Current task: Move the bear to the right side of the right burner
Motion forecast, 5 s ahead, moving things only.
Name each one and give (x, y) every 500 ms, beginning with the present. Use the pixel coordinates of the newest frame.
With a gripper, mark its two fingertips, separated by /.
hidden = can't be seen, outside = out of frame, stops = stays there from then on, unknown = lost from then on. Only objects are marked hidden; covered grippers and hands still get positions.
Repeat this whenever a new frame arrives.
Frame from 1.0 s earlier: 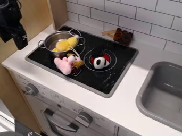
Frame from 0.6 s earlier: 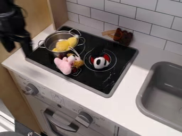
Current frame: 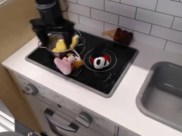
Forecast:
black and white plush panda: (100, 57) (100, 57) (100, 57) (100, 57) (100, 57) (100, 57) (101, 58) (102, 58) (104, 58) (103, 58) (102, 58)
black robot gripper: (45, 47)/(68, 47) (63, 34)/(86, 32) (76, 33)/(99, 27) (91, 35)/(113, 29) (94, 40)/(115, 35) (96, 41)/(118, 37) (100, 44)/(121, 39) (108, 50)/(128, 43) (110, 52)/(128, 45) (111, 51)/(127, 45) (115, 47)/(129, 42)

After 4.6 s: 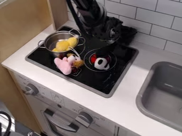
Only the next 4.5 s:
brown plush bear: (123, 37) (124, 37) (124, 37) (125, 35) (125, 33) (127, 33) (131, 42) (135, 51) (132, 56) (128, 61)
black robot gripper: (111, 51)/(127, 45) (116, 46)/(129, 42) (120, 42)/(130, 39) (122, 39)/(130, 36) (122, 36)/(130, 34) (124, 36)/(131, 34) (130, 45)/(137, 43) (134, 52)/(141, 52) (129, 57)/(138, 57) (124, 63)/(136, 62)

